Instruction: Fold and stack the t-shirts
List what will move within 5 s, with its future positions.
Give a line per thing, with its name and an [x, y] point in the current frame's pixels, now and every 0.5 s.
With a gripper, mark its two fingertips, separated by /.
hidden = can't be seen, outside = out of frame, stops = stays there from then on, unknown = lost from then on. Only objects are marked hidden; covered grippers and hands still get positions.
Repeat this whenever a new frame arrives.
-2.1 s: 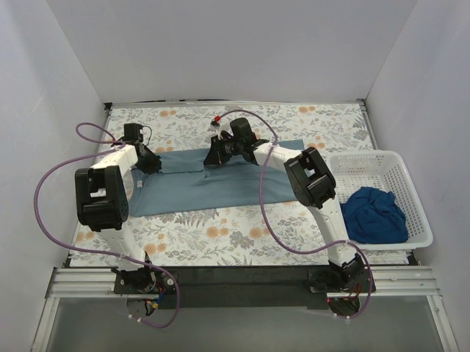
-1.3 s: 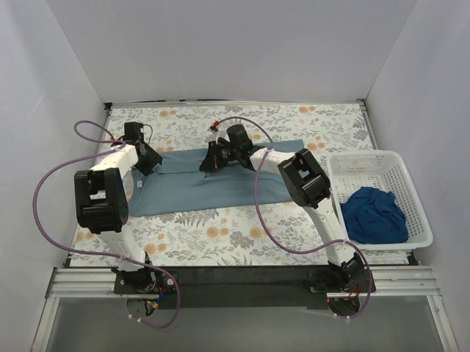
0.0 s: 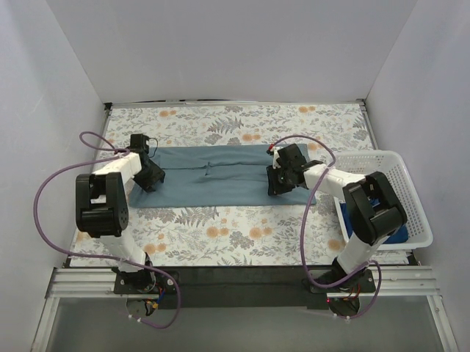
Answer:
gray-blue t-shirt: [222, 177] [229, 198] [233, 200] [231, 198] [223, 192] [220, 191] stops
robot's left gripper: [155, 190]/[162, 182] [167, 158]/[180, 149] [183, 167]/[194, 160] [186, 167]/[196, 161] [191, 145]/[206, 138] [155, 156]/[173, 145] [154, 190]/[171, 180] stops
robot's right gripper: [269, 195]/[273, 194] [240, 254]/[244, 251] [245, 243]/[248, 240] [233, 253]/[236, 250] [208, 236]/[211, 233] [238, 176]/[241, 174] [229, 178]/[231, 177] [227, 182]/[229, 181] [229, 182]/[229, 182] [228, 183]/[228, 183] [226, 184]/[227, 183]

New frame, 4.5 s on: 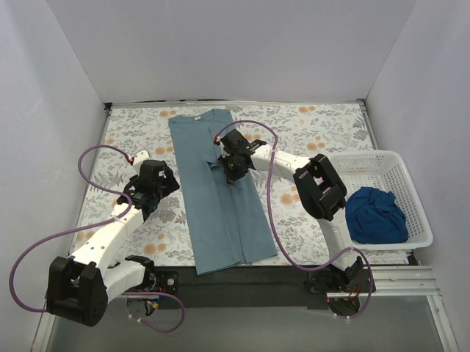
gray-blue t-shirt: [220, 191] [220, 191] [220, 191] [220, 191] [220, 191] [219, 191] [218, 192] [218, 192] [222, 184] [224, 178] [224, 177]
robot's left gripper: [156, 191]/[173, 181] [157, 191]/[174, 182] [157, 191]/[174, 183] [157, 191]/[174, 183] [157, 192]/[174, 183] [158, 192]/[174, 183] [171, 192]/[184, 186] [191, 175]/[202, 170] [203, 160]/[212, 156] [197, 163]/[214, 157] [179, 217]/[199, 210]
robot's right gripper: [228, 182]/[228, 182] [226, 184]/[227, 183] [230, 192]/[232, 190] [234, 202]/[236, 201] [236, 204]/[236, 204] [233, 206]/[233, 206] [233, 203]/[236, 201] [239, 199]/[243, 198] [243, 195]/[246, 194] [251, 188]/[257, 186] [265, 234]/[273, 232]

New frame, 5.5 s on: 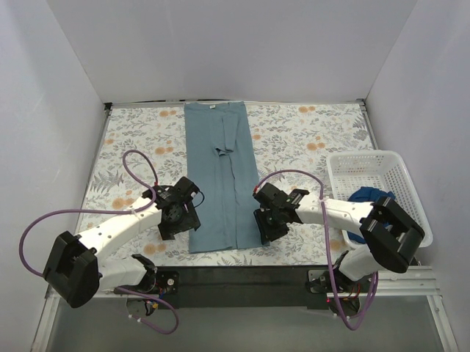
gray-blue t-shirt: [224, 177] [224, 177] [224, 177] [224, 178] [223, 180] [223, 179] [221, 163] [221, 158] stops
robot's left gripper: [174, 238]/[194, 229] [177, 243]/[195, 236] [181, 248]/[194, 243] [191, 247]/[194, 245] [191, 251]/[193, 251] [196, 226]/[198, 225] [192, 169]/[194, 168] [187, 165]/[189, 165] [181, 165]/[193, 158] [207, 177]/[213, 174] [207, 195]/[213, 192]
robot's right gripper: [262, 242]/[270, 240] [266, 242]/[266, 242] [265, 242]/[265, 242] [265, 242]/[265, 242] [266, 248]/[266, 248] [260, 224]/[260, 224] [252, 169]/[252, 169] [253, 156]/[253, 156] [252, 158]/[257, 157] [239, 161]/[241, 161] [226, 168]/[228, 168]

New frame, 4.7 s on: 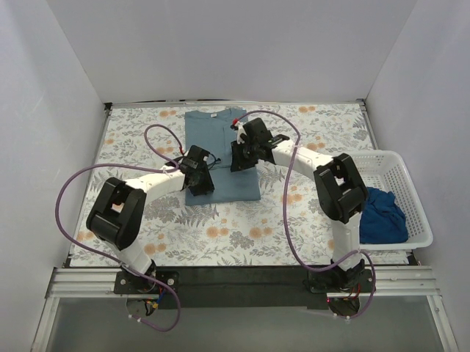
robot's left gripper: [206, 192]/[212, 190] [206, 196]/[213, 193] [203, 194]/[209, 191] [205, 181]/[209, 178] [202, 152]/[206, 149] [193, 168]/[197, 164] [186, 196]/[190, 191] [162, 188]/[176, 176] [162, 191]/[178, 180] [166, 200]/[183, 191] [170, 200]/[187, 192]
robot's right gripper: [232, 169]/[234, 169] [224, 159]/[226, 158] [240, 160]/[244, 160] [244, 185]/[246, 185] [244, 188]/[247, 188] [236, 186]/[238, 187] [244, 190]/[246, 191] [206, 185]/[207, 185] [207, 194]/[209, 196] [228, 177]/[233, 178] [251, 188]/[261, 187]

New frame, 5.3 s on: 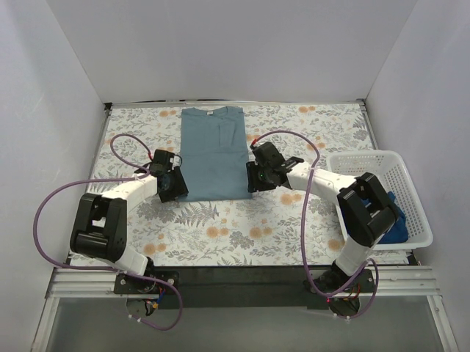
gray-blue t-shirt: [214, 154] [214, 154] [214, 154] [214, 154] [217, 159] [234, 191] [235, 216] [233, 207] [230, 195] [230, 191] [229, 190]
robot's left gripper: [175, 199]/[187, 194] [178, 199]/[185, 196] [181, 198]/[183, 197] [181, 198]/[183, 197] [182, 198]/[184, 197] [202, 239]/[204, 239] [203, 269]/[206, 268] [199, 212]/[201, 211] [193, 178]/[195, 177] [194, 178]/[196, 177] [189, 180]/[193, 177]
robot's right gripper: [249, 190]/[259, 188] [243, 193]/[253, 191] [245, 194]/[254, 192] [245, 197]/[252, 195] [246, 197]/[246, 197] [271, 240]/[271, 240] [280, 258]/[280, 258] [267, 207]/[267, 207] [260, 171]/[260, 171] [261, 171]/[261, 171] [259, 165]/[262, 165]

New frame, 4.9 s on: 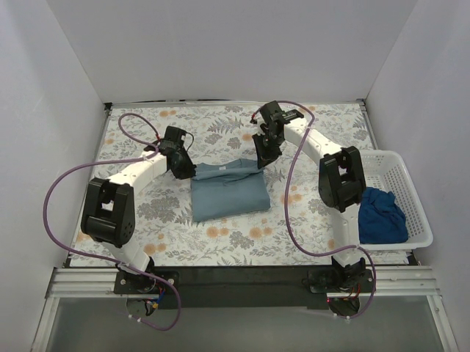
robot's left gripper: [192, 176]/[194, 175] [180, 173]/[193, 164] [202, 174]/[206, 171] [199, 168]/[201, 164] [200, 164]/[206, 158] [198, 211]/[201, 206] [181, 184]/[187, 176] [169, 186]/[181, 178] [171, 188]/[186, 180] [170, 186]/[186, 178] [169, 184]/[186, 177]
robot's right gripper: [259, 167]/[260, 167] [261, 162]/[264, 161] [238, 170]/[240, 169] [250, 156]/[252, 158] [247, 165]/[248, 166] [255, 203]/[256, 204] [222, 187]/[223, 188] [218, 203]/[220, 205] [236, 178]/[251, 174] [262, 183]/[275, 181] [261, 182]/[263, 182]

